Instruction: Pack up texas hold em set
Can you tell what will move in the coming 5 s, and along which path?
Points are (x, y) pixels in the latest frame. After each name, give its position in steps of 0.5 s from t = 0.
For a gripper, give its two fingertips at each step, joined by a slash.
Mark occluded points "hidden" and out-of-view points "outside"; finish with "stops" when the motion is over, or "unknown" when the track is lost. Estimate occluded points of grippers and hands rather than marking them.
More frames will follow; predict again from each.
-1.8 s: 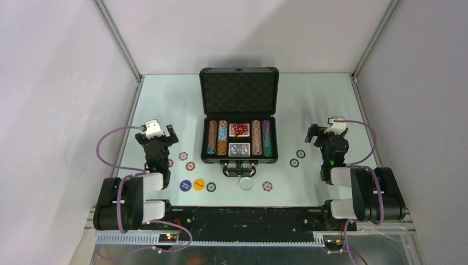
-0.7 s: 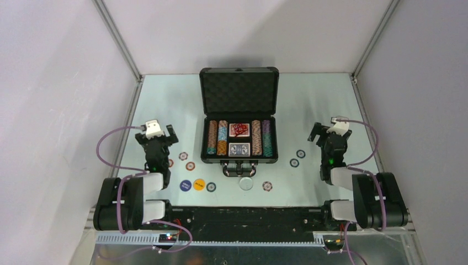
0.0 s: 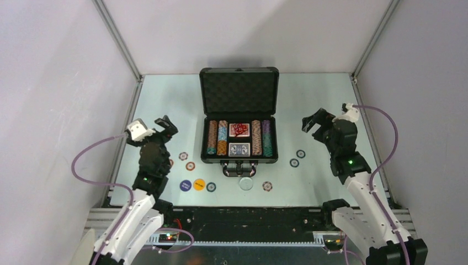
pink and white poker chip: (267, 186) (267, 186) hidden hidden hidden (267, 186) (267, 186) (273, 190) (274, 190) (288, 187) (295, 187)
robot's left gripper: (147, 128)/(165, 116) (162, 134)/(181, 124) (156, 141)/(176, 131) stops
robot's right gripper: (304, 119)/(322, 127) (267, 158)/(288, 161) (258, 187)/(279, 185) (259, 187)/(276, 187) (260, 184)/(273, 184) (261, 185)/(271, 185) (262, 186)/(270, 186) (269, 190)/(277, 189) (271, 188)/(279, 188) (267, 188)/(274, 187) (264, 185)/(278, 184)

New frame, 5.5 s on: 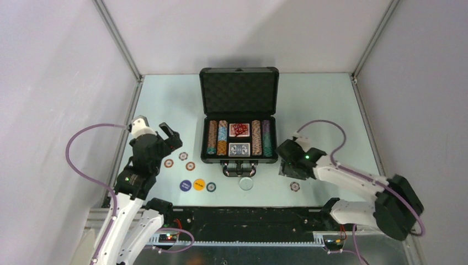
pink and white poker chip: (295, 187) (295, 187) (291, 187) (286, 190) (286, 190) (283, 189) (278, 187) stops
robot's right gripper: (284, 173)/(295, 175) (296, 184)/(301, 186) (290, 182)/(294, 183) (287, 182)/(293, 184) (288, 187)/(294, 189) (284, 189)/(289, 190) (275, 186)/(280, 187) (286, 165)/(296, 169) (292, 156)/(305, 161) (295, 150)/(307, 156) (296, 151)/(307, 156)

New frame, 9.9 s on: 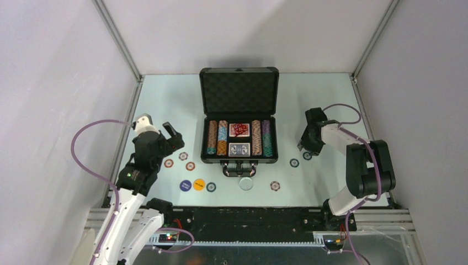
dark blue poker chip: (307, 156) (306, 156) (303, 156) (303, 156) (303, 156) (301, 155) (298, 155) (296, 154) (295, 154) (309, 160) (327, 168)
robot's right gripper: (301, 150)/(309, 154) (293, 150)/(301, 153) (298, 145)/(307, 149) (301, 150)/(311, 156) (299, 151)/(309, 156) (295, 151)/(304, 155) (294, 152)/(303, 154) (292, 152)/(301, 154) (293, 152)/(300, 154) (295, 148)/(302, 150) (289, 151)/(299, 152)

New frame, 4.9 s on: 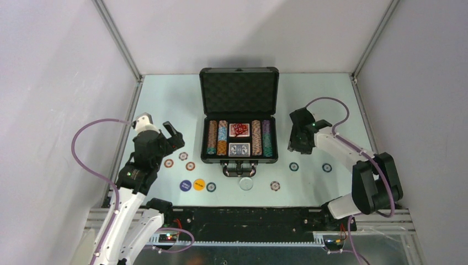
robot's left gripper: (161, 143)/(180, 134) (157, 143)/(176, 133) (145, 144)/(165, 133) stops
robot's right gripper: (292, 150)/(301, 152) (243, 170)/(256, 166) (202, 192)/(215, 184) (205, 194)/(218, 186) (205, 191)/(217, 184) (207, 190)/(217, 184) (209, 190)/(217, 185) (209, 190)/(217, 185) (210, 188)/(217, 184) (217, 185)/(225, 180) (211, 184)/(223, 177)

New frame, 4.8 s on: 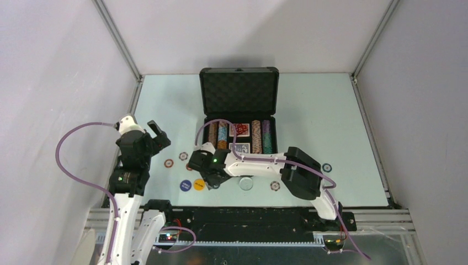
dark green poker chip: (215, 184) (215, 184) (216, 184) (219, 184) hidden (268, 183) stops
robot's right gripper: (214, 184)/(225, 178) (210, 185)/(220, 179) (212, 186)/(219, 182) (216, 184)/(222, 180) (229, 181)/(236, 177) (259, 180)/(268, 178) (276, 172)/(286, 171) (264, 183)/(276, 180) (260, 183)/(272, 179) (262, 183)/(272, 179) (264, 183)/(271, 180)

